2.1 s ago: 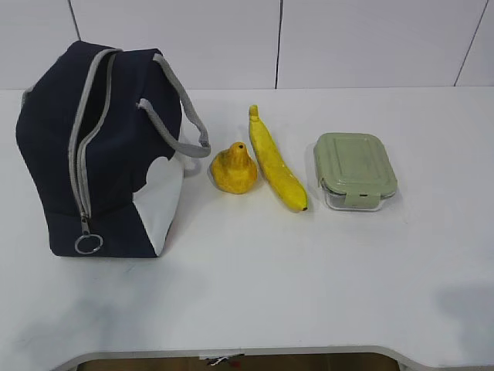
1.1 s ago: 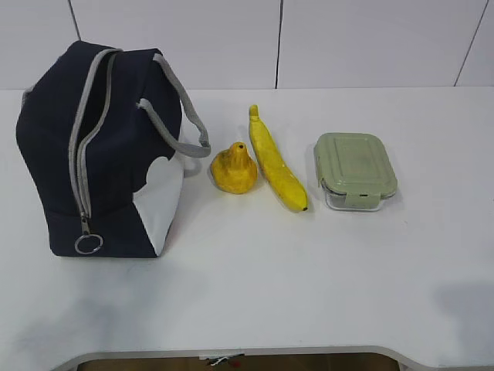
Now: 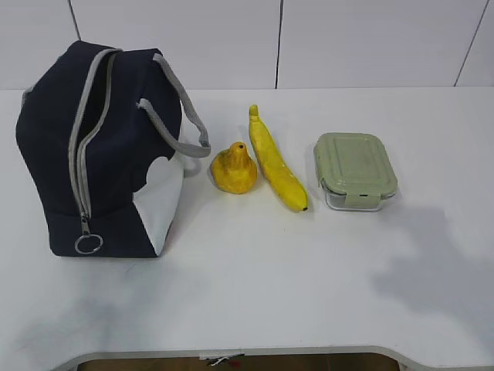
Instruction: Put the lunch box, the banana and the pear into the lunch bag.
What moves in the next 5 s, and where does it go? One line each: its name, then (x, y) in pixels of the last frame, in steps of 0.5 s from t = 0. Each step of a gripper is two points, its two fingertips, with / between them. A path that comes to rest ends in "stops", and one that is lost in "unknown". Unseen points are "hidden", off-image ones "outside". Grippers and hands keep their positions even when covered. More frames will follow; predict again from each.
robot's right gripper: outside outside (416, 153)/(448, 155) (402, 125)/(422, 138) (418, 116)/(432, 134) (418, 119)/(432, 138) (415, 124)/(436, 148) (391, 137)/(412, 159) (374, 150)/(394, 171) (364, 152)/(383, 173) (362, 157)/(382, 177)

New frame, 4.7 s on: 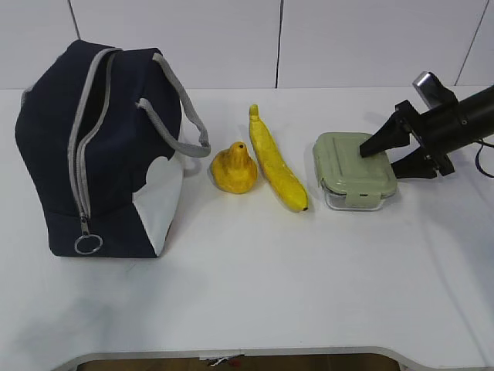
navy lunch bag: (103, 152) (103, 152) (103, 152) (103, 152) (103, 152) (103, 152) (103, 152) (103, 152) (105, 152) (109, 149) (112, 137)
green-lidded lunch box: (355, 171) (354, 170) (350, 169) (348, 157) (349, 131) (347, 105) (287, 73) (230, 38) (190, 22) (160, 16) (165, 23)
robot's left gripper: outside outside outside outside outside outside outside outside (16, 80)/(39, 76) (48, 100)/(50, 100) (66, 49)/(67, 49)
robot's right gripper: (363, 153)/(382, 174) (363, 158)/(380, 175) (363, 157)/(376, 171) (362, 155)/(375, 170) (370, 137)/(384, 151) (361, 87)/(374, 103) (286, 46)/(297, 69) (257, 20)/(267, 47) outside/(228, 15) outside/(206, 14) outside/(210, 7)

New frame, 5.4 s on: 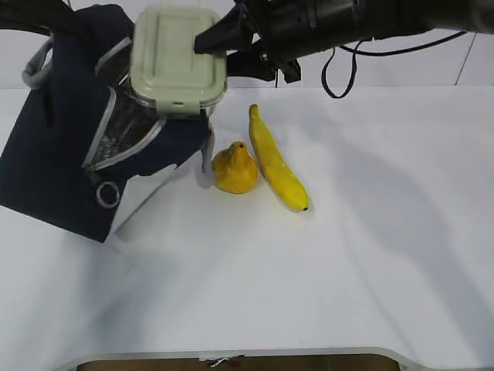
navy lunch bag: (96, 126) (117, 108) (151, 106) (148, 121) (149, 131) (148, 136) (146, 139) stops
green-lidded lunch box: (178, 63) (180, 72) (177, 71) (174, 96) (170, 125) (168, 134) (166, 138) (165, 140) (164, 140) (165, 144) (165, 149)
robot's left gripper: (78, 30)/(79, 30) outside outside (148, 37)/(148, 37) (150, 65)/(151, 65) (133, 90)/(134, 90) (122, 99)/(123, 99) stops
robot's right gripper: (201, 47)/(217, 66) (198, 62)/(213, 81) (193, 38)/(208, 58) (182, 79)/(200, 92) (178, 121)/(196, 131) (177, 127)/(195, 139) (179, 131)/(197, 142) (183, 136)/(201, 147) (181, 137)/(199, 149) (181, 139)/(199, 150) (182, 145)/(202, 152)

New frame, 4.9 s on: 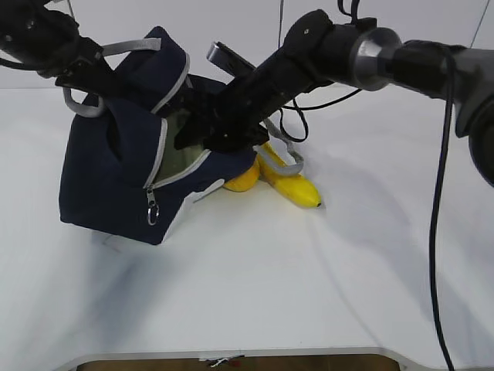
navy lunch bag: (148, 140) (144, 141) (144, 141) (145, 141) (146, 141) (146, 141) (146, 140) (143, 140) (135, 139) (131, 140) (130, 140)
green-lidded lunch box: (167, 148) (160, 155) (160, 153) (160, 156) (161, 158) (161, 158) (161, 158) (158, 158) (149, 158) (144, 158) (143, 158)
robot's left gripper: (122, 96)/(123, 96) (122, 95)/(123, 95) (123, 95)/(123, 95) (123, 95)/(124, 95) (123, 95)/(124, 95) (123, 95)/(123, 95) (121, 96)/(122, 96) (118, 95)/(119, 95) (92, 94)/(93, 94) (87, 95)/(88, 95) (87, 98)/(88, 98)
robot's right gripper: (182, 144)/(202, 152) (172, 141)/(193, 147) (175, 130)/(198, 132) (172, 142)/(195, 144) (169, 146)/(192, 148) (168, 148)/(194, 149) (167, 133)/(197, 134) (167, 86)/(199, 87) (189, 77)/(222, 75) (254, 90)/(287, 79) (275, 137)/(305, 121)

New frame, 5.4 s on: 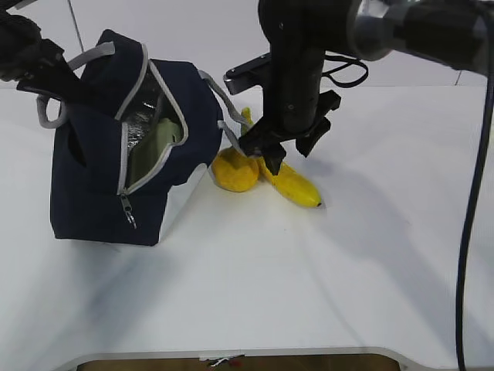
navy lunch bag: (129, 141) (128, 141) (128, 141) (130, 141) (134, 139) (138, 138) (138, 137) (136, 136) (135, 135) (103, 139) (97, 140)
green-lidded lunch box: (142, 158) (140, 158) (140, 158) (143, 158) (147, 158) (152, 158) (151, 158) (149, 158) (147, 158) (109, 161) (101, 162)
yellow banana: (279, 165) (280, 165) (281, 165) (267, 150) (238, 115) (210, 81) (189, 97) (169, 120) (150, 143) (99, 155) (89, 157)
robot's left gripper: (86, 101)/(87, 101) (85, 104)/(85, 104) (84, 104)/(85, 104) (84, 104)/(85, 104) (86, 103)/(86, 103) (107, 85)/(108, 84) (108, 85)/(109, 84) (109, 84)/(109, 83) (100, 82)/(101, 82) (45, 88)/(46, 87) (38, 91)/(39, 91)
robot's right gripper: (274, 168)/(301, 152) (277, 185)/(303, 169) (283, 193)/(307, 180) (285, 191)/(302, 182) (300, 125)/(319, 115) (213, 105)/(235, 107) (172, 143)/(193, 149) (153, 129)/(178, 139) (159, 105)/(197, 114) (223, 73)/(261, 67) (246, 129)/(280, 118)

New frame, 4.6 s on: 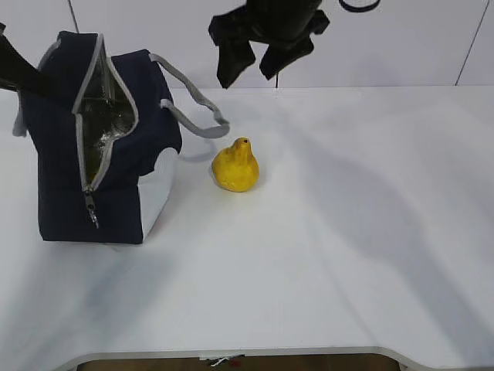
navy lunch bag: (99, 139) (97, 140) (96, 140) (96, 140) (96, 140) (99, 140) (111, 138) (123, 136) (127, 136) (129, 135) (132, 131)
green-lidded lunch box: (103, 162) (101, 162) (100, 162) (100, 162) (100, 162) (103, 162) (116, 159) (129, 156) (134, 155) (137, 155) (142, 153)
yellow pear: (235, 167) (235, 167) (235, 167) (235, 167) (239, 165) (241, 155) (234, 114) (228, 73) (219, 63) (179, 61) (157, 97)
robot's left gripper: (42, 88)/(43, 88) (38, 91)/(39, 91) (38, 91)/(39, 91) (38, 92)/(39, 91) (38, 92)/(38, 92) (38, 92)/(38, 92) (38, 91)/(39, 91) (84, 68)/(84, 68) (97, 70)/(97, 70) (99, 66)/(99, 65) (102, 59)/(102, 58)
robot's right gripper: (227, 82)/(265, 76) (245, 137)/(279, 126) (235, 146)/(267, 136) (229, 152)/(261, 142) (233, 155)/(257, 148) (239, 143)/(255, 139) (255, 93)/(273, 87) (234, 52)/(253, 49) (222, 45)/(241, 44) (184, 42)/(204, 46) (157, 76)/(178, 81)

